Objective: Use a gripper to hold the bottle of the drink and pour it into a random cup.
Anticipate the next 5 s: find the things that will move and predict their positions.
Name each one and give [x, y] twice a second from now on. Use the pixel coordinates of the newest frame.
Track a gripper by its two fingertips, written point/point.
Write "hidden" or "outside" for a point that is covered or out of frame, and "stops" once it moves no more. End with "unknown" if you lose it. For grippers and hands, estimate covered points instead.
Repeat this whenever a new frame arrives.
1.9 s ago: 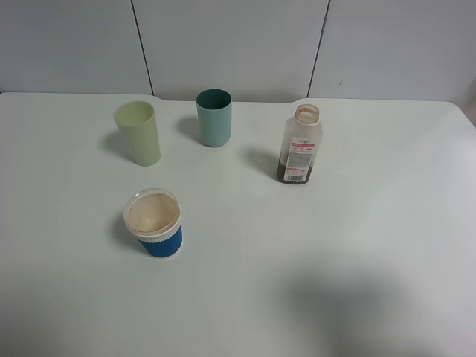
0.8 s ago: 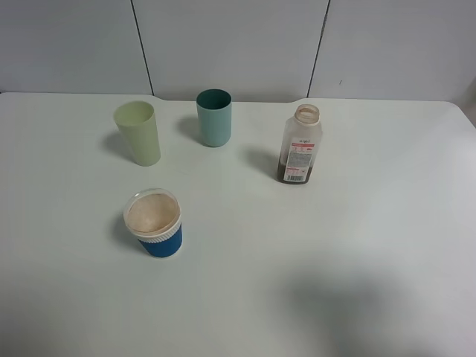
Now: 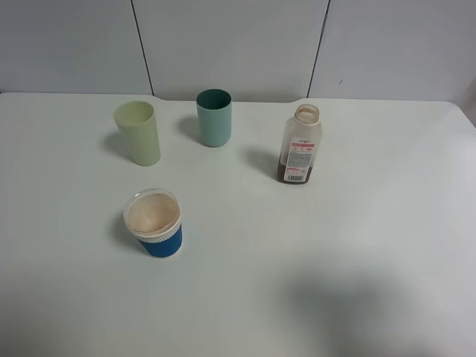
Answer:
black robot gripper: outside outside outside outside outside [427, 124]/[429, 113] [404, 143]/[405, 133] [380, 156]/[380, 147] [359, 165]/[359, 157] [338, 174]/[337, 167] [325, 168]/[336, 153]

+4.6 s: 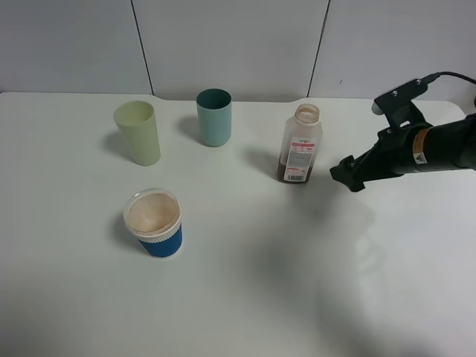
clear plastic drink bottle: [300, 146] [300, 146] [300, 146] [300, 146] [300, 146] [300, 146] [300, 146] [293, 145] [290, 145] [287, 142] [281, 135]
black robot gripper: [332, 176]/[331, 170] [322, 165]/[338, 147] [312, 154]/[346, 124] [299, 170]/[330, 137] [288, 166]/[315, 133] [286, 172]/[311, 140] [282, 169]/[305, 143] [271, 157]/[293, 138] [271, 153]/[291, 137] [271, 150]/[291, 135] [265, 144]/[286, 129]

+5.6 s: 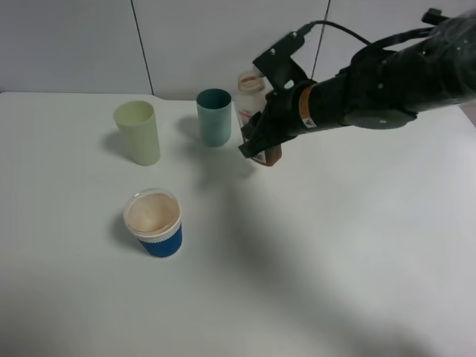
clear plastic drink bottle: [257, 119] [221, 106] [211, 106] [203, 112] [189, 115] [175, 117] [164, 122] hidden hidden hidden hidden
black robot gripper: [242, 132]/[264, 115] [210, 119]/[229, 98] [202, 122]/[220, 96] [197, 133]/[209, 97] [187, 137]/[192, 96] [178, 139]/[174, 98] [174, 142]/[160, 101] [181, 144]/[163, 106] [177, 147]/[158, 111] [172, 144]/[148, 110] [172, 142]/[145, 111]

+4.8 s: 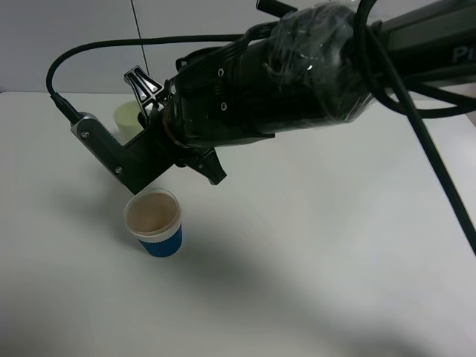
clear plastic drink bottle: hidden hidden hidden hidden [152, 117] [154, 115] [157, 114] [157, 113] [156, 110] [151, 108] [144, 106]
black robot gripper: [173, 144]/[147, 111] [172, 141]/[143, 111] [171, 137]/[140, 110] [171, 134]/[136, 108] [171, 130]/[134, 107] [173, 127]/[135, 106] [177, 125]/[138, 105] [178, 123]/[138, 104] [178, 120]/[136, 102] [173, 117]/[131, 101] [166, 112]/[123, 100]

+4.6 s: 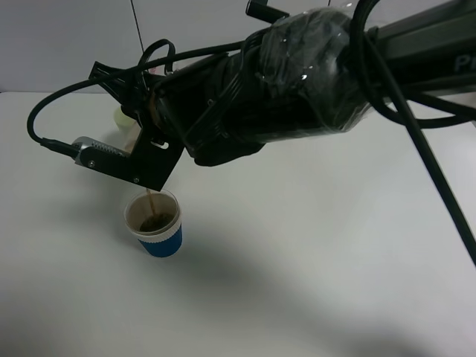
clear plastic drink bottle: [150, 108] [143, 105] [135, 103] [123, 103] [120, 100] [117, 108] [158, 77] [195, 52] [216, 65] [231, 104] [231, 128]
black robot gripper: [172, 117]/[129, 100] [165, 111]/[122, 100] [158, 105]/[114, 99] [147, 103]/[102, 101] [144, 100]/[98, 99] [137, 117]/[97, 97] [156, 90]/[156, 65] [176, 60]/[202, 42] [195, 70]/[225, 58] [213, 112]/[240, 97] [215, 137]/[241, 122]

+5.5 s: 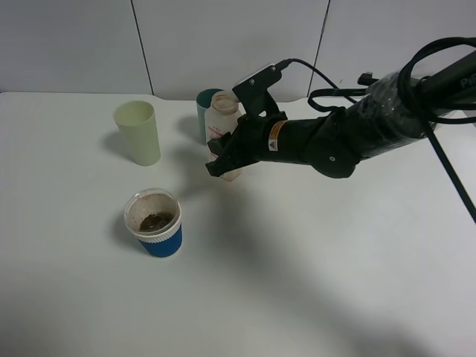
clear plastic drink bottle: [224, 137] [224, 147] [225, 149] [225, 150] stops
black robot gripper: [208, 145]/[234, 132] [210, 156]/[234, 142] [209, 158]/[235, 144] [215, 141]/[236, 129] [221, 125]/[238, 115] [238, 99]/[248, 90] [287, 44]/[289, 32] outside outside outside outside

